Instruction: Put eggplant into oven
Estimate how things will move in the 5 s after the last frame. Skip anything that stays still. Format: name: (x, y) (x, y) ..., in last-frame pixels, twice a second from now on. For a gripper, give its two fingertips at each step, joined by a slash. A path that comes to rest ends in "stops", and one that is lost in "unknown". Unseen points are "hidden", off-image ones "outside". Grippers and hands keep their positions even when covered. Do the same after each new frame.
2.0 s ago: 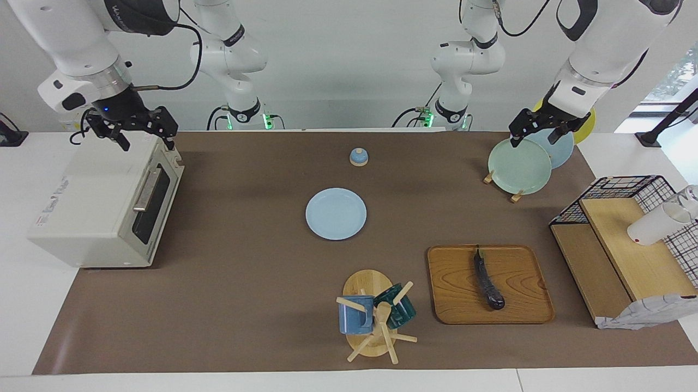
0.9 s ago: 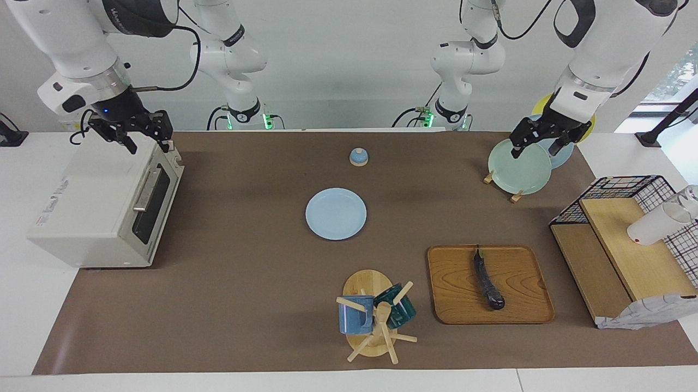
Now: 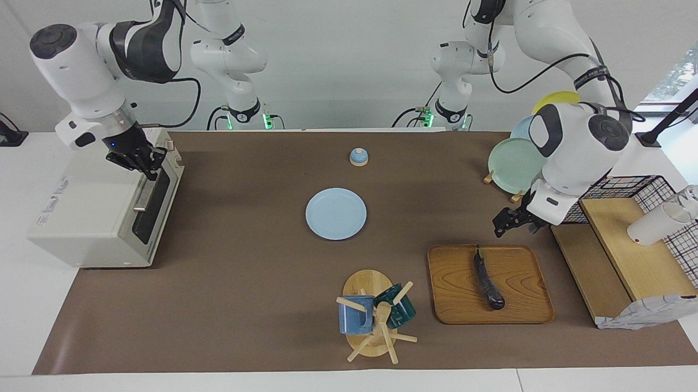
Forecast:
dark purple eggplant: (487, 282) (487, 282) (487, 282) (487, 282) (488, 262) (444, 215) (391, 200) (351, 204) (334, 210) stops
oven door with glass window: (155, 205) (155, 205) (156, 205) (165, 207) (183, 215) (188, 219) stops
robot's left gripper: (496, 244)/(526, 240) (480, 272)/(508, 269) (465, 274)/(494, 273) (473, 275)/(483, 275) (477, 260)/(485, 260) (440, 199)/(448, 198) (363, 191)/(371, 191) (332, 202)/(339, 201) (332, 204)/(350, 204) (414, 203)/(445, 203) (485, 212)/(516, 212)
robot's right gripper: (154, 181)/(154, 181) (151, 190)/(151, 190) (156, 191)/(156, 191) (189, 201)/(189, 201) (213, 215)/(213, 215) (222, 227)/(222, 227) (228, 229)/(228, 229) (233, 230)/(233, 230) (255, 227)/(256, 227) (308, 214)/(315, 213) (378, 215)/(387, 214)

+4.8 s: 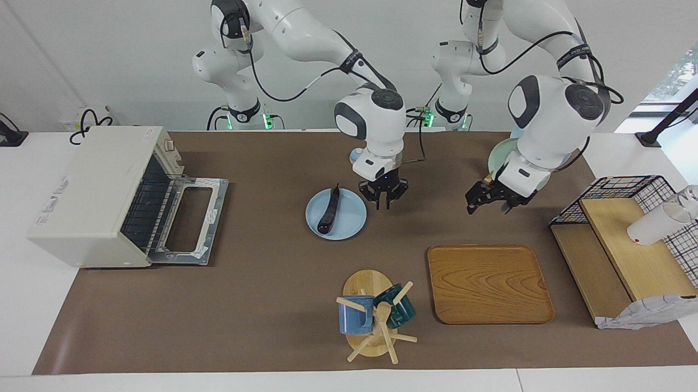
dark purple eggplant: (329, 212) (328, 212) (328, 212) (327, 217) (257, 218) (172, 214) (144, 213) stops
light blue plate: (336, 213) (336, 213) (336, 213) (331, 217) (261, 214) (180, 208) (152, 208) stops
robot's left gripper: (469, 211)/(500, 211) (497, 209)/(529, 209) (515, 171)/(549, 169) (506, 165)/(540, 163) (519, 146)/(554, 144) stops
robot's right gripper: (374, 206)/(382, 206) (366, 224)/(378, 223) (360, 223)/(372, 222) (360, 219)/(361, 219) (292, 218)/(293, 218) (204, 200)/(206, 200) (182, 204)/(183, 204) (179, 201)/(191, 200) (223, 226)/(223, 226) (222, 232)/(223, 232) (215, 227)/(215, 227)

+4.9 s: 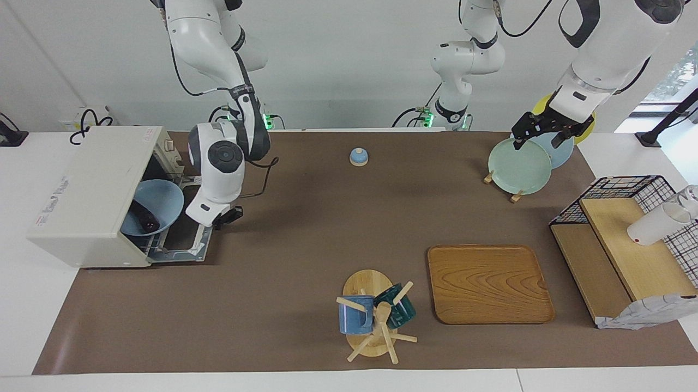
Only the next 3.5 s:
light blue plate: (152, 207) (138, 205) (129, 205) stops
oven door with glass window: (187, 218) (172, 210) (159, 205) stops
robot's right gripper: (217, 229)/(217, 229) (187, 211)/(188, 211) (158, 195)/(160, 194) (133, 147)/(157, 144) (129, 150)/(170, 148) (135, 156)/(175, 153) stops

